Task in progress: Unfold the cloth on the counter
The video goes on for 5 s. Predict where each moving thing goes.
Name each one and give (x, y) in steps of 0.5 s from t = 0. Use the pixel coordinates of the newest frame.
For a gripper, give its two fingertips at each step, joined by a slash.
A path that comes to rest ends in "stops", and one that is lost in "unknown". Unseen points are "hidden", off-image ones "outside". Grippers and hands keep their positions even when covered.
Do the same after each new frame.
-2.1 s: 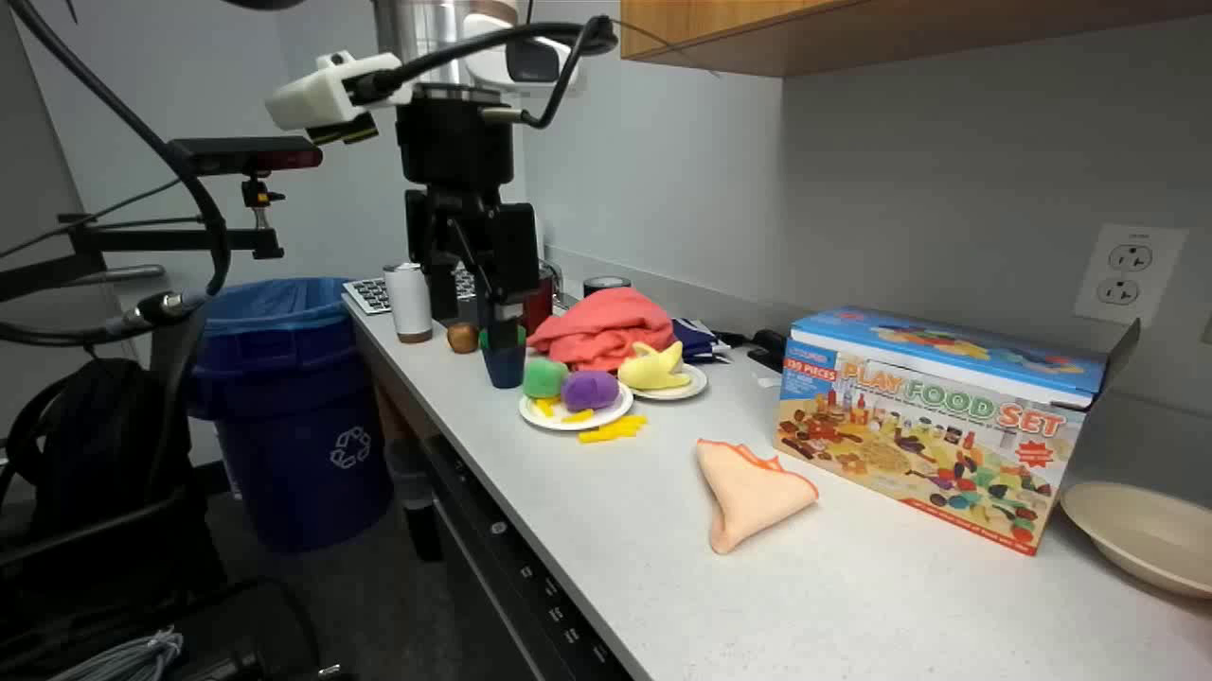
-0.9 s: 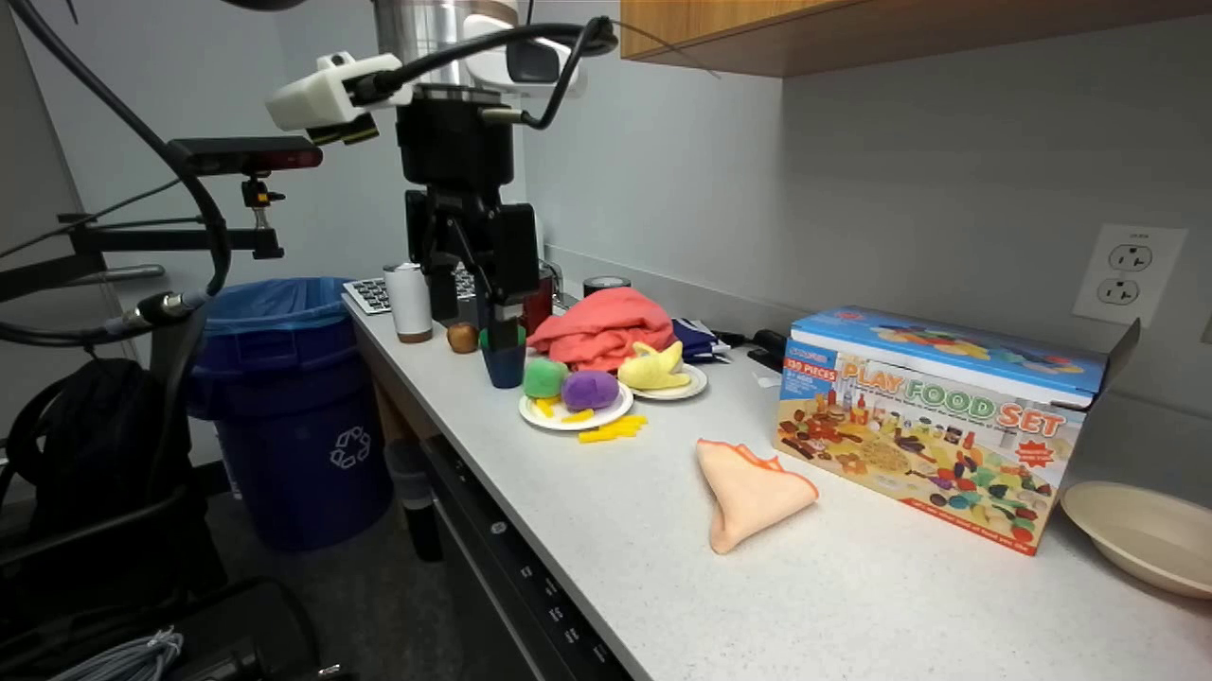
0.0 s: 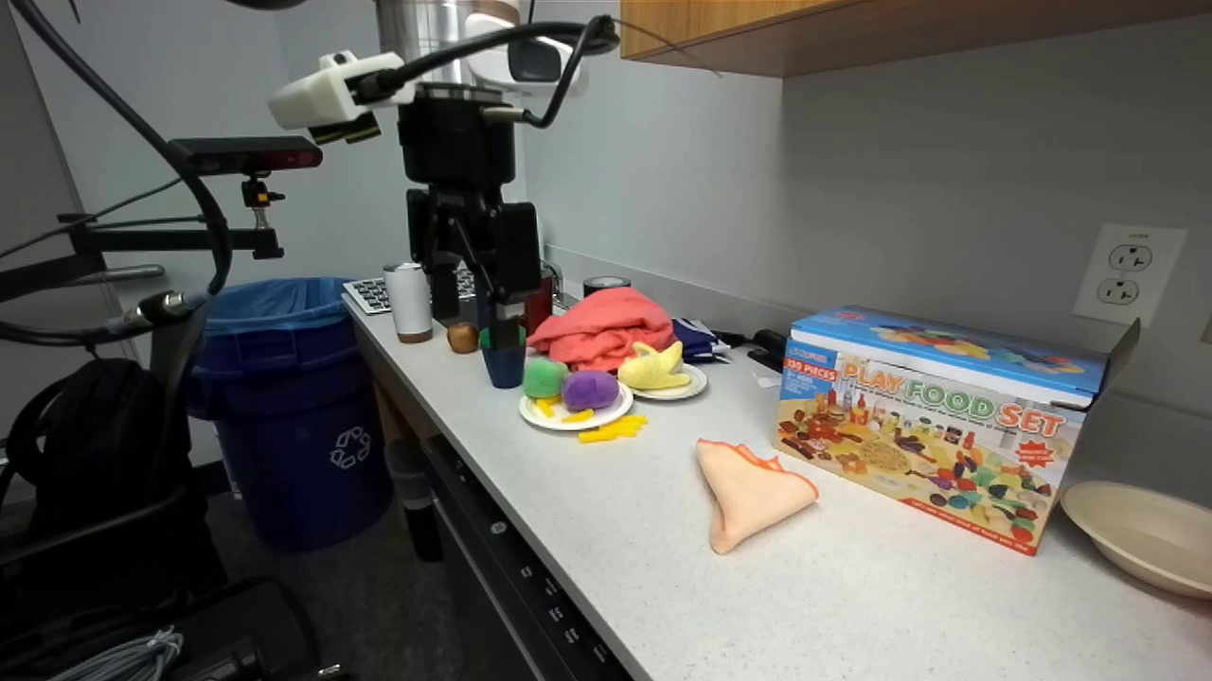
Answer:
gripper: (507, 345)/(452, 319) (535, 338)/(479, 313) (554, 353)/(496, 330) (651, 390)/(585, 372) (716, 390)/(649, 376) (724, 387)/(657, 374) (723, 444)/(656, 429) (723, 446)/(659, 437) (722, 444)/(669, 440) (739, 444)/(684, 444) (719, 448)/(698, 447)

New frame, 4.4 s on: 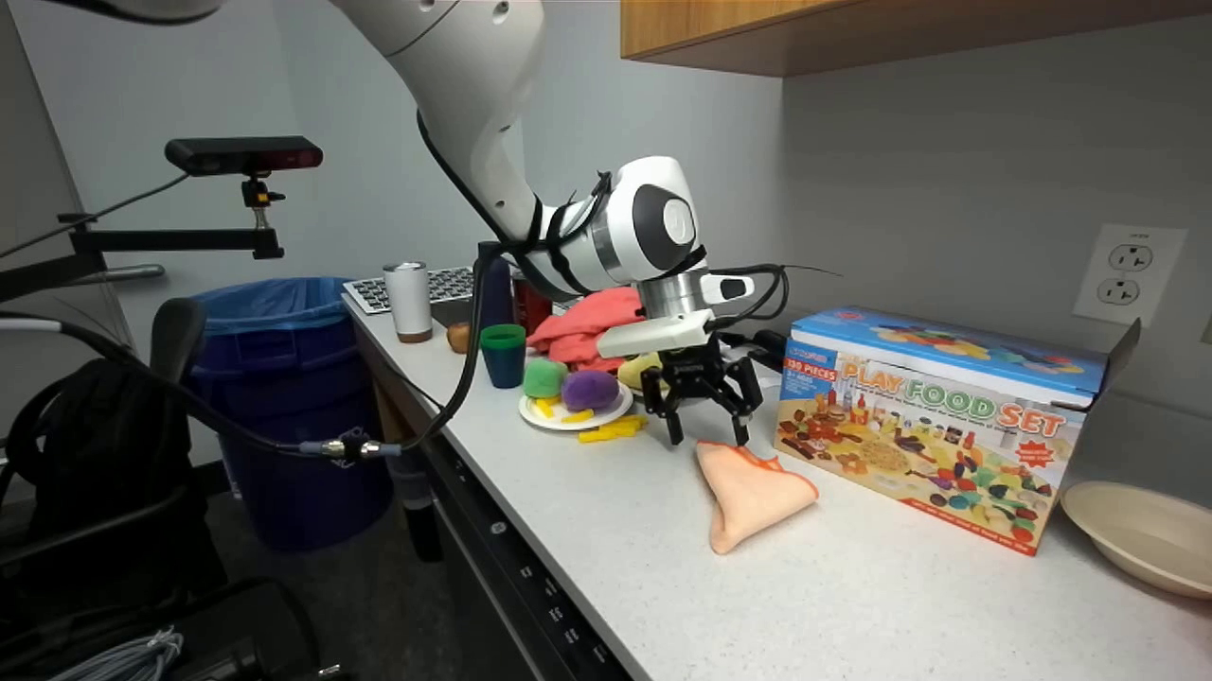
peach cloth with orange trim: (750, 494) (753, 496) (756, 498) (761, 501) (780, 518) (824, 581) (839, 603) stops
gripper: (742, 441)/(681, 442) (723, 448)/(696, 447) (705, 447)/(704, 447) (743, 425)/(742, 425) (809, 403)/(807, 404) (924, 465)/(892, 474) (942, 440)/(857, 470) (908, 484)/(819, 472) (871, 550)/(794, 503) (858, 600)/(787, 533) (858, 637)/(789, 559)

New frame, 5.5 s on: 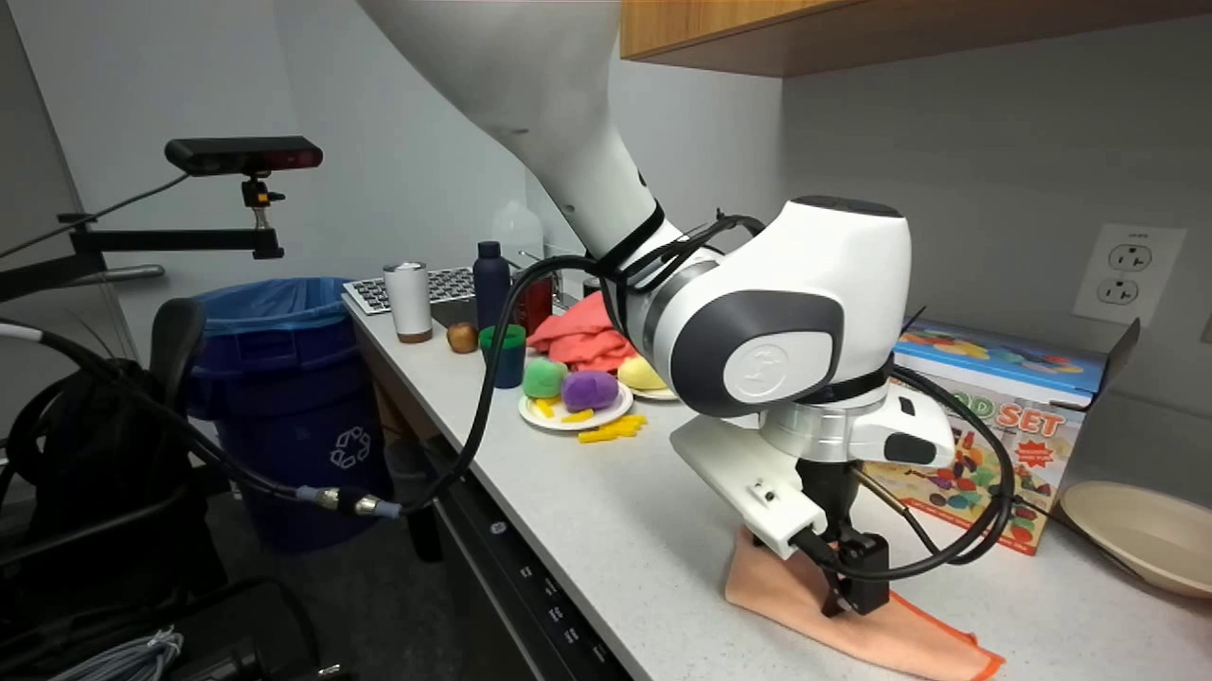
peach cloth with orange trim: (833, 603) (812, 576) (791, 548) (782, 537) (782, 537) (782, 537) (782, 537) (780, 536) (780, 535) (780, 541) (789, 566)
gripper: (832, 615)/(765, 547) (790, 565)/(725, 513) (786, 538)/(715, 499) (754, 476)/(686, 452) (763, 464)/(695, 445) (754, 470)/(694, 452) (740, 469)/(710, 460) (727, 461)/(725, 460) (731, 440)/(730, 440) (733, 474)/(731, 474) (764, 559)/(762, 558)

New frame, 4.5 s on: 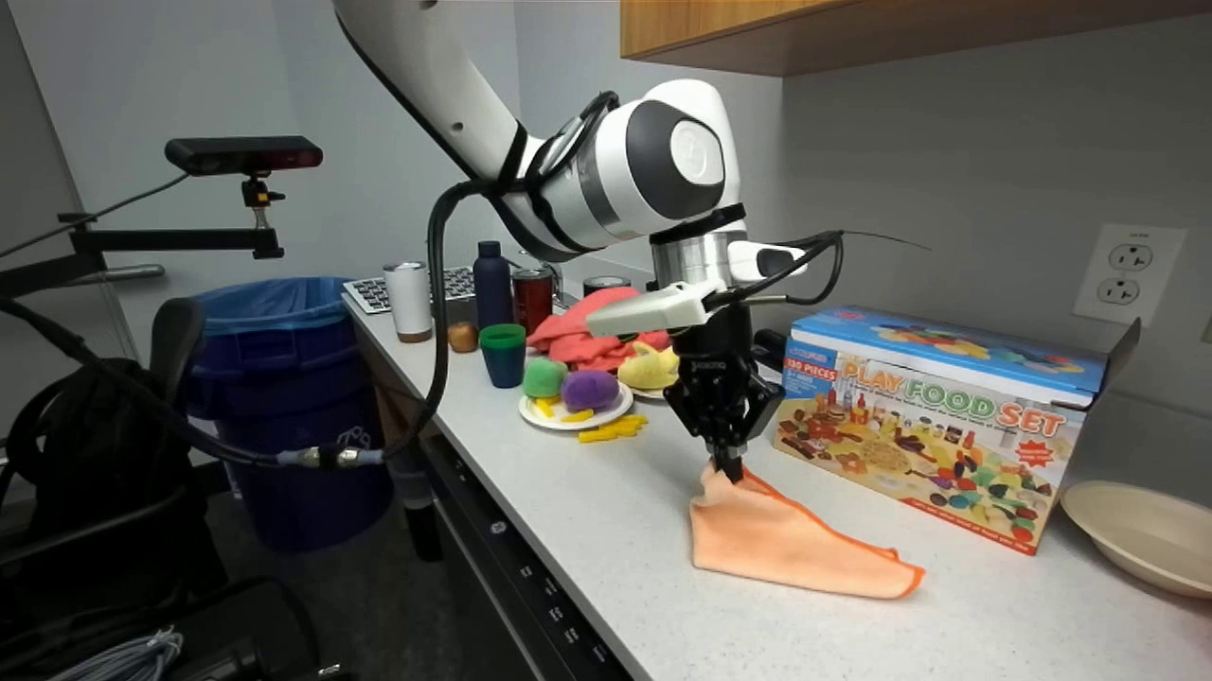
peach cloth with orange trim: (780, 541) (790, 567) (799, 594) (791, 598) stops
gripper: (734, 480)/(733, 480) (765, 562)/(763, 562) (762, 605)/(761, 604) (780, 608)/(742, 594) (806, 537)/(738, 516) (811, 534)/(742, 513) (912, 549)/(817, 517) (961, 575)/(853, 533) (974, 594)/(868, 555) (982, 617)/(885, 581) (970, 614)/(880, 582)

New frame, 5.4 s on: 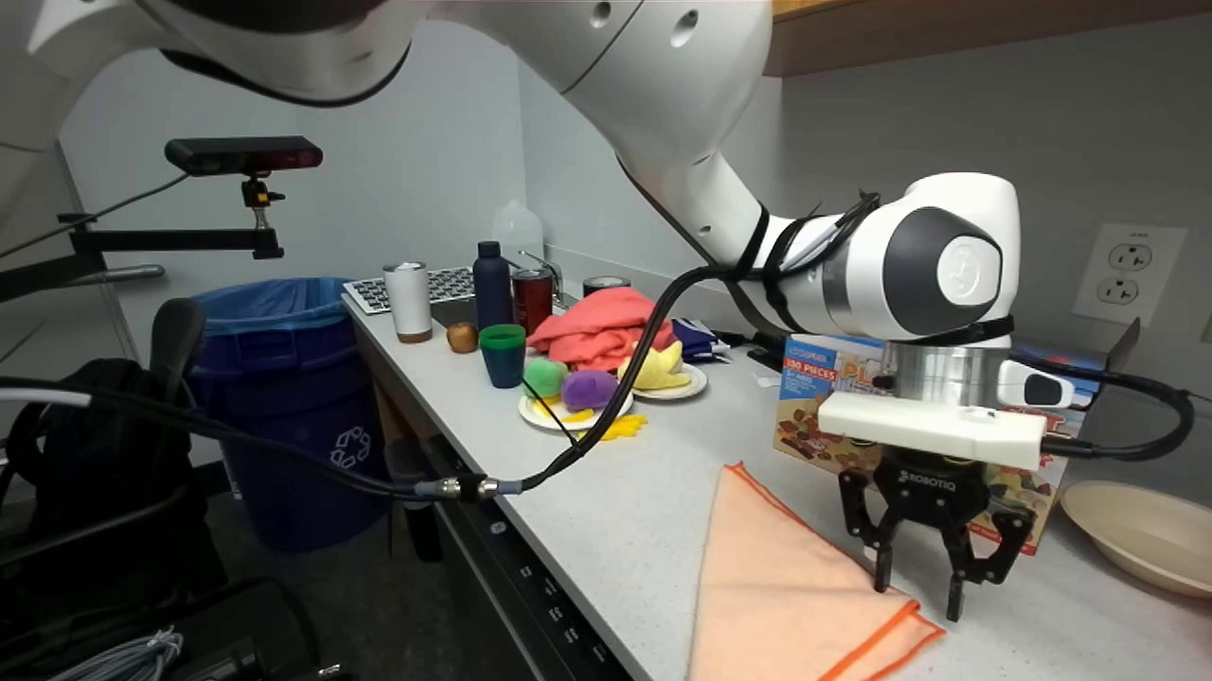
peach cloth with orange trim: (793, 600) (803, 601) (806, 602) (811, 598) (810, 597) (807, 593) (788, 588) (771, 587) (760, 586) (753, 585) (750, 585)
gripper: (957, 618)/(887, 592) (931, 611)/(928, 610) (940, 607)/(938, 606) (895, 532)/(894, 531) (788, 484)/(787, 484) (687, 484)/(686, 484) (647, 492)/(646, 492) (625, 477)/(624, 477) (630, 475)/(606, 471) (680, 462)/(614, 456) (773, 484)/(690, 474)

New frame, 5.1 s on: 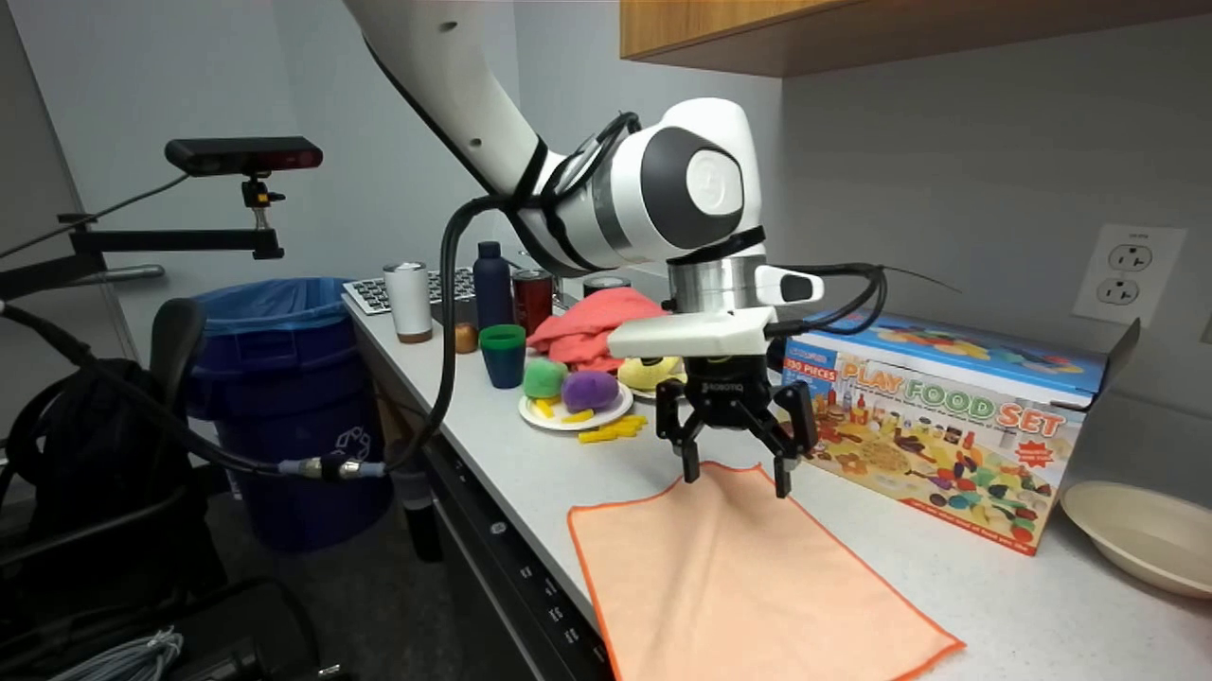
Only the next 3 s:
gripper: (783, 493)/(698, 481) (822, 563)/(737, 523) (844, 604)/(762, 554) (858, 605)/(782, 550) (898, 593)/(813, 545) (878, 567)/(795, 529) (798, 507)/(725, 479)

